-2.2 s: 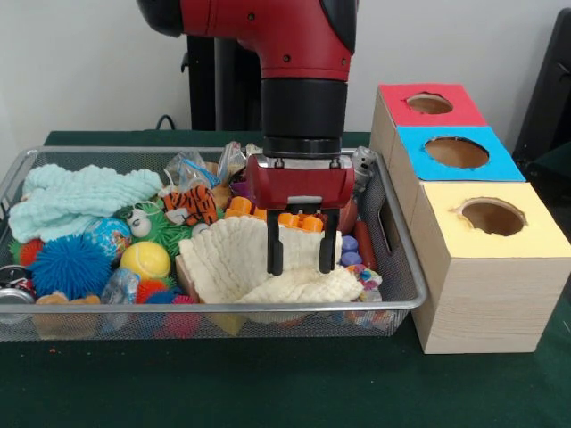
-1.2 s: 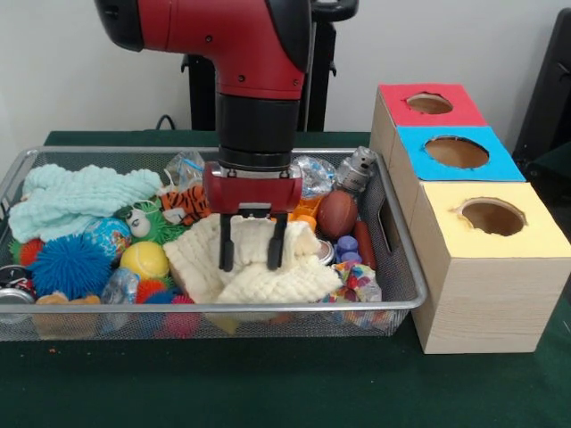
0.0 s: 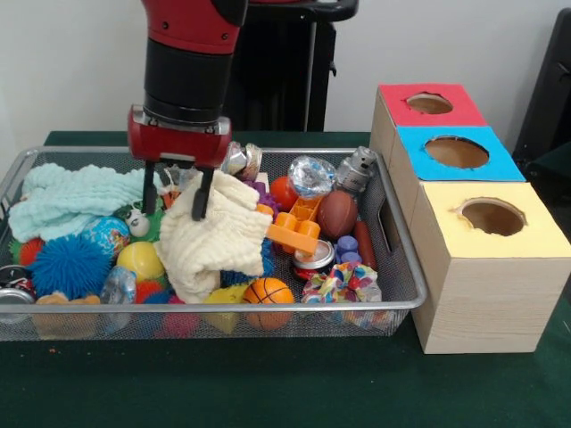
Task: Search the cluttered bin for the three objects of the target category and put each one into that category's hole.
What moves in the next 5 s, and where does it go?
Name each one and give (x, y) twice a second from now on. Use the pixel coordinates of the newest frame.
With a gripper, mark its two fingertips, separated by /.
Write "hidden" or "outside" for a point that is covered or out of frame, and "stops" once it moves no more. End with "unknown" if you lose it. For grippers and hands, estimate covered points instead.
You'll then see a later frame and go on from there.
cream knitted cloth: (212, 233) (234, 256) (236, 258) (236, 258) (236, 258) (236, 258) (236, 258) (236, 258) (235, 258) (234, 258) (230, 259)
gripper: (189, 219)/(153, 216) (242, 187)/(207, 185) (303, 185)/(268, 185) (325, 197)/(291, 199) (350, 224)/(318, 228) (372, 233)/(340, 237) (372, 247)/(339, 251) (369, 265)/(336, 269) (365, 283)/(333, 287) (352, 293)/(321, 297) (335, 291)/(305, 294)

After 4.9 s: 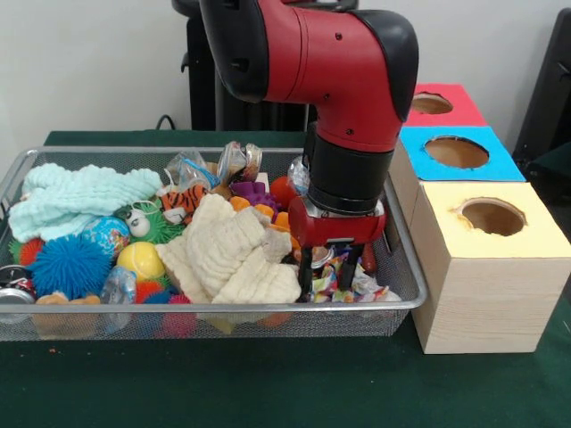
crumpled polka-dot paper: (348, 289) (347, 289) (342, 290) (338, 289) (344, 275) (353, 239) (356, 196) (377, 165) (428, 159) (463, 158) (460, 162)
gripper: (337, 291)/(307, 294) (334, 291)/(304, 294) (322, 294)/(305, 295) (306, 296)/(306, 296) (317, 278)/(317, 278) (318, 234)/(318, 234) (321, 184)/(321, 184) (337, 150)/(337, 150) (390, 145)/(390, 145) (437, 144)/(437, 144) (431, 152)/(431, 152)

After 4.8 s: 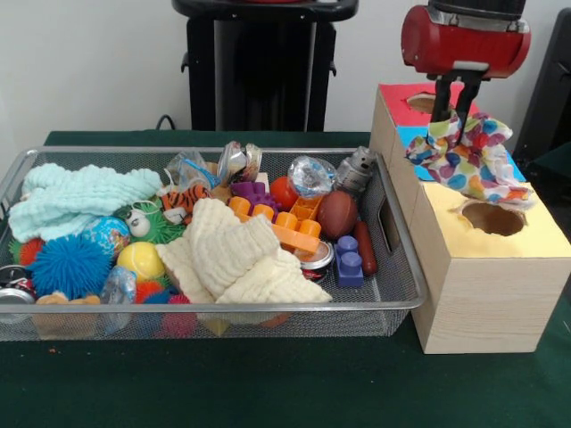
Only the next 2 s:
crumpled polka-dot paper: (469, 160) (447, 166) (439, 165) (449, 167) (458, 179)
gripper: (440, 146)/(440, 146) (416, 157)/(416, 157) (416, 150)/(416, 150) (434, 151)/(434, 151) (453, 167)/(453, 167)

